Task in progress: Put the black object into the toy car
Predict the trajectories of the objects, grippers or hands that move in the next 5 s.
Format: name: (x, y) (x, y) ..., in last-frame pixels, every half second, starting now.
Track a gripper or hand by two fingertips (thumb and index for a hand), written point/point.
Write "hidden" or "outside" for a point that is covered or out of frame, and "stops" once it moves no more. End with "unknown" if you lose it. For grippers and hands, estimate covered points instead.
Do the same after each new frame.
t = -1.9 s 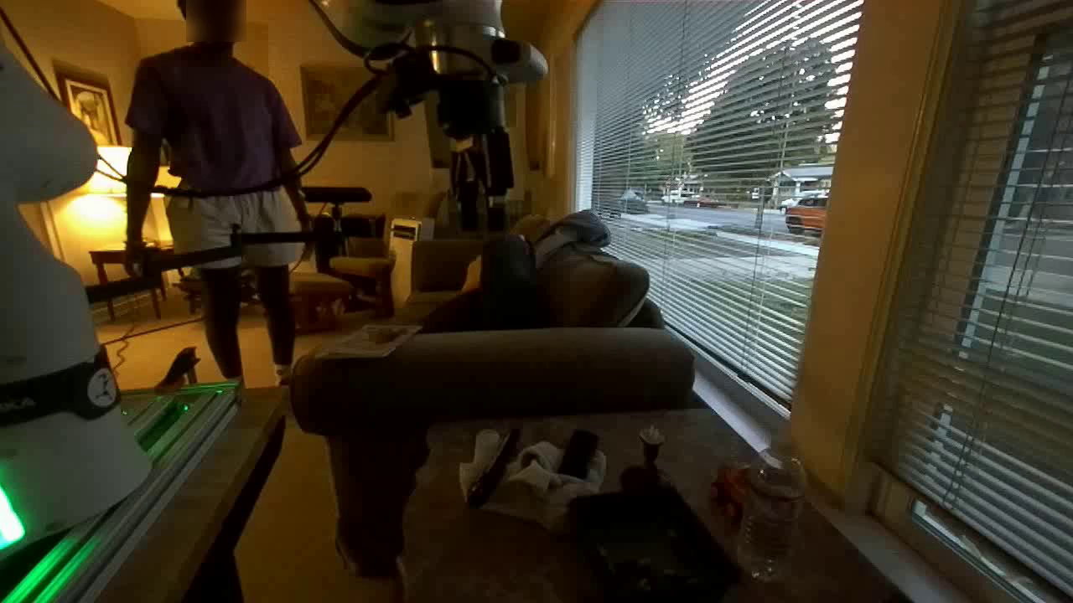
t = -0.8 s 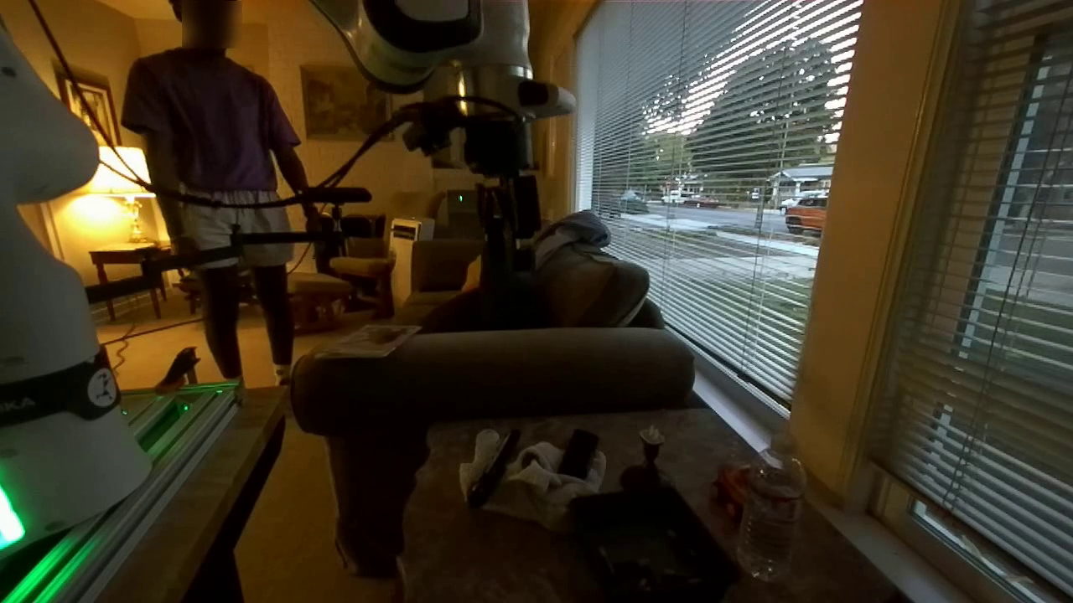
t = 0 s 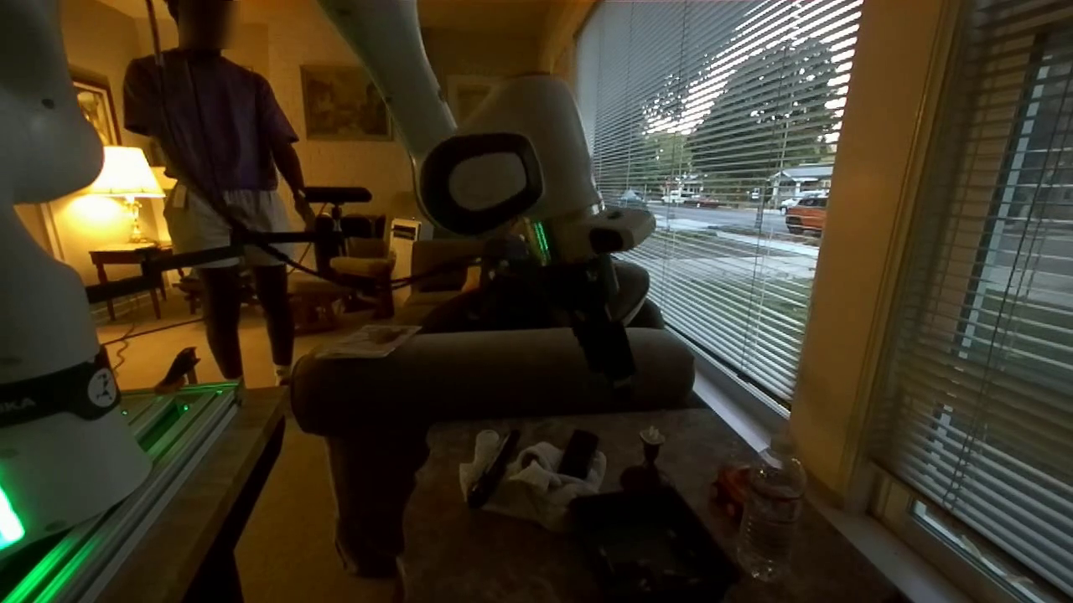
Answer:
human hand on the left: (176, 173)/(181, 179) (167, 257)/(161, 272) (229, 228)/(231, 241) (238, 225)/(241, 238) (153, 256)/(149, 271) (219, 215)/(221, 228) (202, 218)/(201, 230) (153, 260)/(147, 273) (260, 203)/(268, 213) (144, 233)/(138, 243) (222, 212)/(222, 224)
human hand on the right: (307, 221)/(314, 233) (308, 226)/(315, 238) (300, 215)/(303, 228) (301, 215)/(304, 228) (300, 224)/(306, 236) (292, 202)/(296, 214) outside (307, 224)/(314, 236) (307, 210)/(311, 223) outside outside
gripper: (624, 399)/(599, 369) (636, 459)/(611, 423) (637, 463)/(613, 426) (636, 509)/(617, 463) (643, 551)/(621, 500) (635, 567)/(612, 516) (640, 575)/(615, 525) (642, 575)/(620, 532) (644, 573)/(623, 531) (638, 566)/(619, 527) (631, 557)/(614, 520)

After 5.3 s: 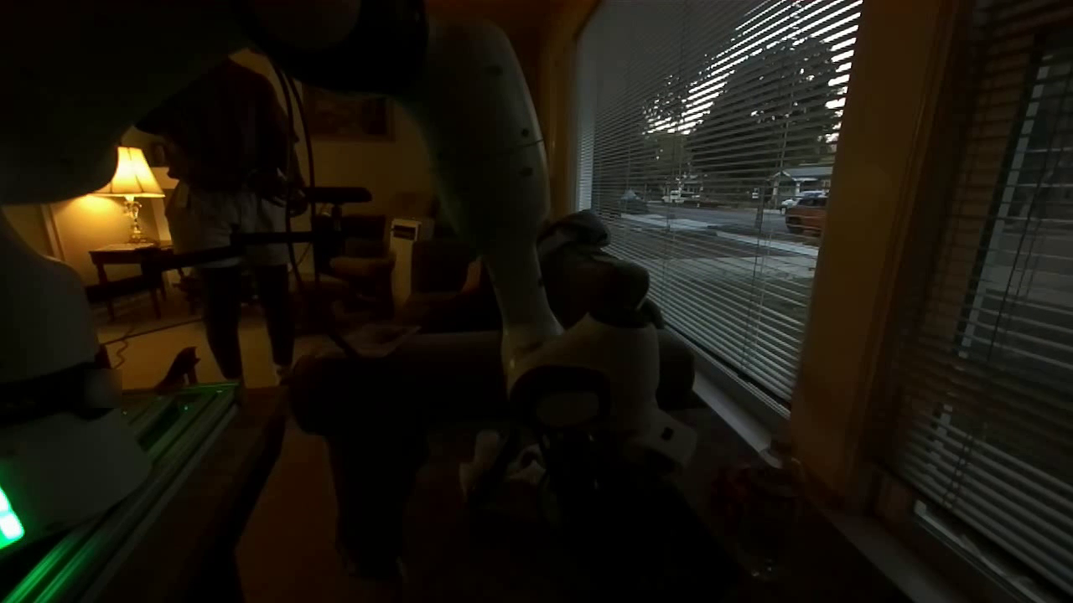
small black object: (640, 554) (640, 554) (640, 554) (641, 551) (647, 531) (660, 481) (689, 452) (720, 424) (730, 425) (735, 432) (737, 437)
human hand on the left: (293, 191)/(300, 204) (127, 243)/(118, 253) (218, 247)/(220, 262) (189, 250)/(187, 265) (119, 240)/(109, 252) (257, 194)/(257, 207) (276, 192)/(278, 205) (286, 192)/(289, 206) (231, 225)/(231, 239) (167, 262)/(163, 277) (213, 242)/(216, 256)
human hand on the right: (295, 191)/(300, 204) (293, 224)/(299, 236) (310, 221)/(316, 233) (308, 206)/(313, 219) (302, 217)/(307, 231) (294, 202)/(297, 214) (292, 197)/(296, 209) (290, 193)/(295, 205) (295, 216)/(300, 228) (302, 242)/(305, 255) (300, 222)/(304, 235)
gripper: (630, 557)/(614, 524) (629, 559)/(616, 532) (626, 553)/(619, 539) (624, 551)/(620, 542) (636, 529)/(631, 521) (663, 480)/(658, 473) (699, 435)/(693, 430) (734, 420)/(727, 415) (747, 433)/(740, 427) stops

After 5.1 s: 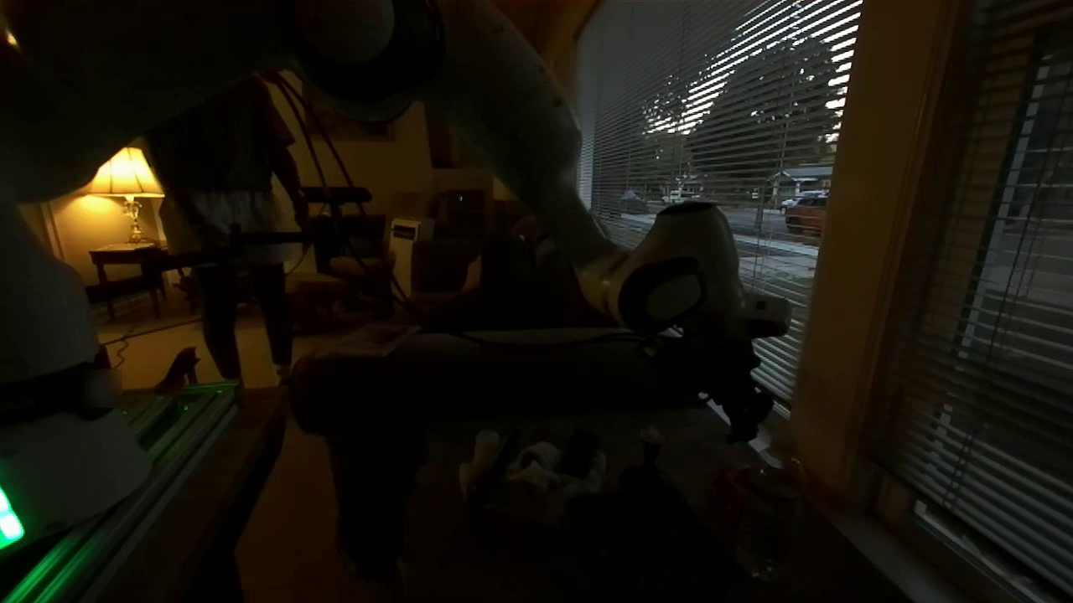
small black object: (738, 437) (742, 451) (744, 463) (744, 470) (744, 475) (743, 479) (741, 479) (737, 478) stops
human hand on the left: (220, 240)/(223, 253) (252, 221)/(255, 235) (238, 224)/(238, 239) (128, 260)/(119, 273) (180, 239)/(175, 252) (227, 226)/(226, 239) (160, 248)/(156, 261) (217, 247)/(218, 262) (188, 251)/(185, 266) (187, 232)/(182, 247) (297, 164)/(293, 183)
human hand on the right: (300, 219)/(303, 233) (292, 214)/(295, 228) (291, 220)/(292, 235) outside outside (302, 204)/(308, 216) outside (306, 231)/(311, 245) (303, 234)/(308, 248) (295, 216)/(299, 230) (283, 166)/(288, 179)
gripper: (749, 437)/(742, 432) (759, 448)/(751, 443) (759, 464)/(752, 458) (756, 469)/(749, 464) (761, 479)/(754, 473) (762, 483)/(755, 477) (760, 478)/(752, 471) (768, 480)/(742, 458) (777, 468)/(736, 438) (784, 427)/(742, 403) (744, 371)/(706, 349)

